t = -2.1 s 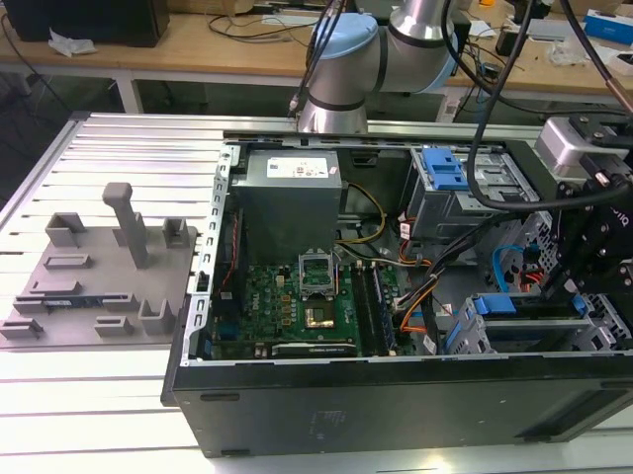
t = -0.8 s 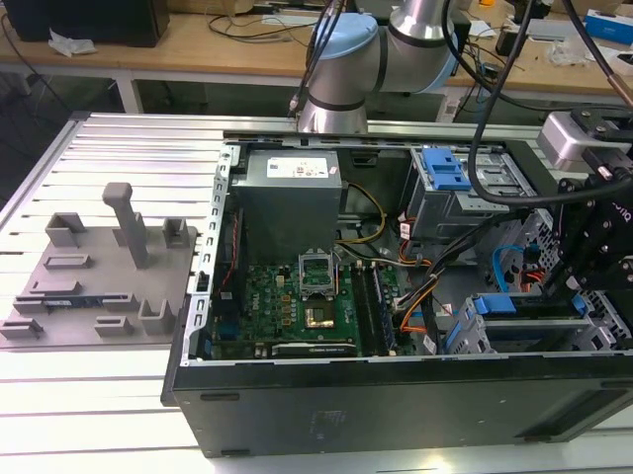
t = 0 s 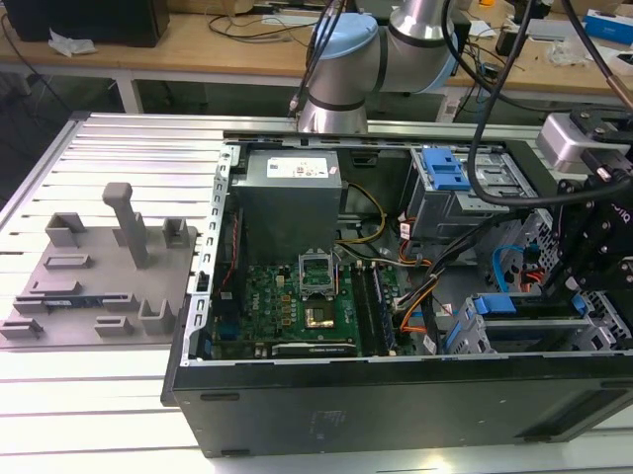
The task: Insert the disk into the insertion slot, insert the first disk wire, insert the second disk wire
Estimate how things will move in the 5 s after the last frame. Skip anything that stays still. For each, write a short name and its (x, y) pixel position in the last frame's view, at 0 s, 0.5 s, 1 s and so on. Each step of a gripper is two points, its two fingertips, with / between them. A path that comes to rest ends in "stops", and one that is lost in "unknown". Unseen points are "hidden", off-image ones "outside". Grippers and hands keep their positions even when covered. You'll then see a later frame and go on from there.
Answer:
gripper: (559, 288)/(562, 293) (559, 289)/(562, 295) (558, 290)/(561, 296) (559, 291)/(562, 297) (559, 291)/(562, 297) (566, 283)/(569, 288) (566, 281)/(569, 287) (562, 273)/(565, 278) stops

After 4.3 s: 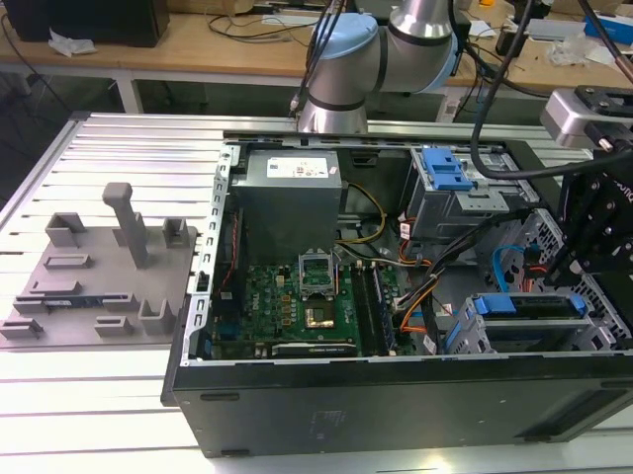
gripper: (564, 273)/(566, 279) (564, 275)/(567, 280) (564, 275)/(567, 281) (565, 278)/(568, 283) (564, 279)/(567, 285) (563, 280)/(566, 286) (563, 282)/(566, 288) (563, 282)/(566, 288) stops

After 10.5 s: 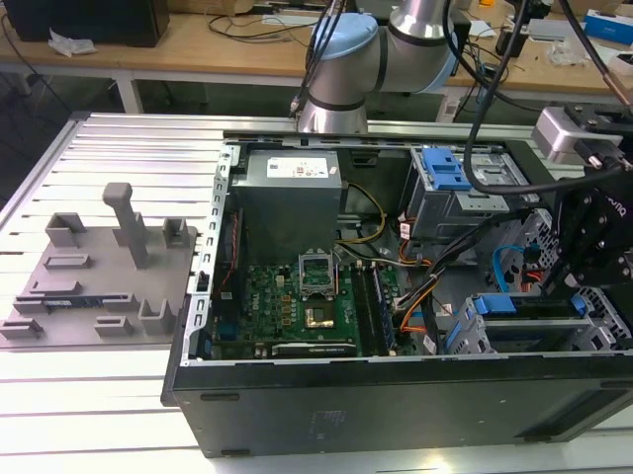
gripper: (559, 287)/(562, 292) (562, 283)/(565, 289) (563, 274)/(566, 280) (563, 274)/(566, 279) (564, 275)/(567, 280) (564, 278)/(567, 284) (564, 281)/(567, 287) (562, 282)/(565, 288) (561, 284)/(564, 290) stops

